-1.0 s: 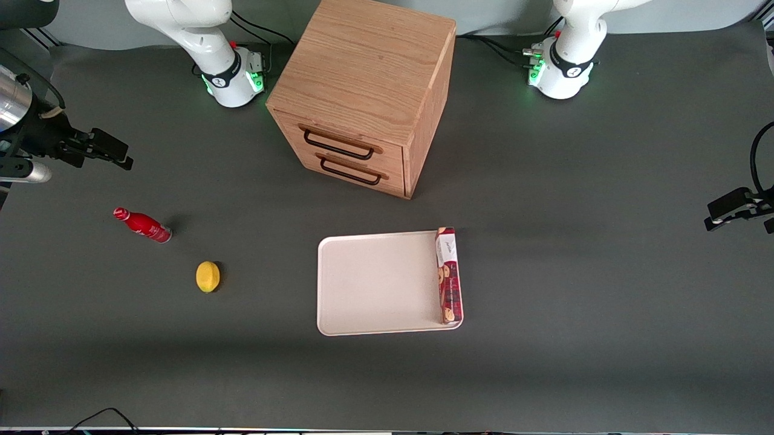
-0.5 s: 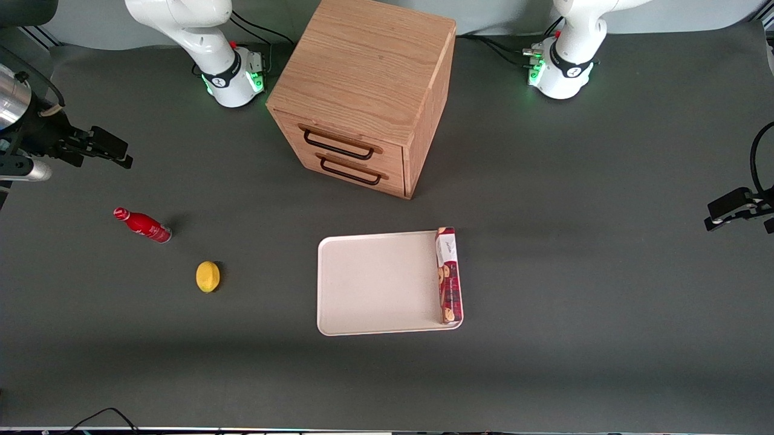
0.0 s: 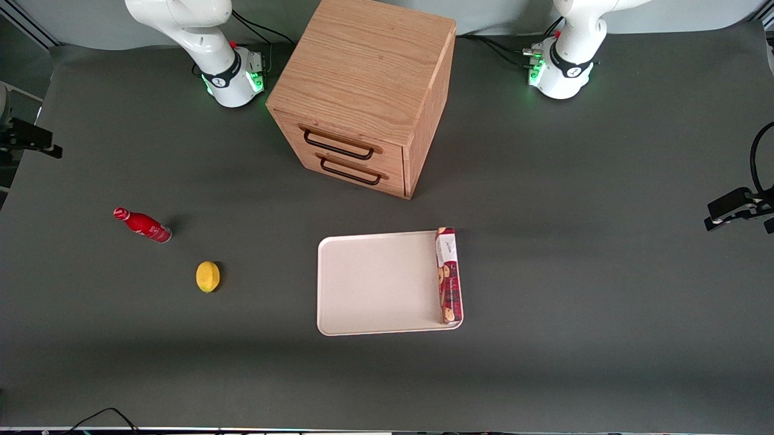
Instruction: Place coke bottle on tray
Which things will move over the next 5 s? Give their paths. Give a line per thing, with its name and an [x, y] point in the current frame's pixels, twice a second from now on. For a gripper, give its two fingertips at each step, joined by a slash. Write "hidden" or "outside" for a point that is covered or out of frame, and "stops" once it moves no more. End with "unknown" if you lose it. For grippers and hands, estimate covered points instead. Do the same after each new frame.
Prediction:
red coke bottle: [144, 226] [144, 226] [144, 226] [144, 226] [112, 222] [132, 206] [194, 214] [264, 234] [329, 254] stops
gripper: [15, 162]/[61, 156] [89, 213]/[125, 208] [108, 215]/[139, 212] [120, 217]/[132, 216] [89, 217]/[101, 215] [70, 188]/[85, 185] [227, 188]/[241, 191] [299, 238]/[310, 244] [314, 241]/[329, 249] [243, 223]/[284, 238] [78, 164]/[131, 167]

